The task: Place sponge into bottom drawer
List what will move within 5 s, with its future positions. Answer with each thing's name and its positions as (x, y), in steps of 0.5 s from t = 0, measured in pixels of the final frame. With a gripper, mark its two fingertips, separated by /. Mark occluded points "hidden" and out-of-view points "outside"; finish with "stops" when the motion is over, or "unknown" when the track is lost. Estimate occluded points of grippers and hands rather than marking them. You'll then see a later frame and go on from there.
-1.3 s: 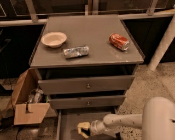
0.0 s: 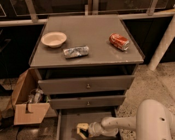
green and yellow sponge: (84, 133) (83, 135) (82, 136) (82, 136) (83, 134) (83, 135) (83, 136) (83, 136) (83, 136) (82, 137) (81, 138)
robot gripper: (77, 127)/(78, 133) (76, 129)/(76, 134) (75, 130)/(75, 135) (75, 129)/(76, 135) (77, 128)/(77, 134) (76, 129)/(76, 134) (76, 130)/(76, 136) (76, 130)/(76, 136) (76, 130)/(76, 136) (76, 130)/(77, 137) (74, 128)/(77, 139)

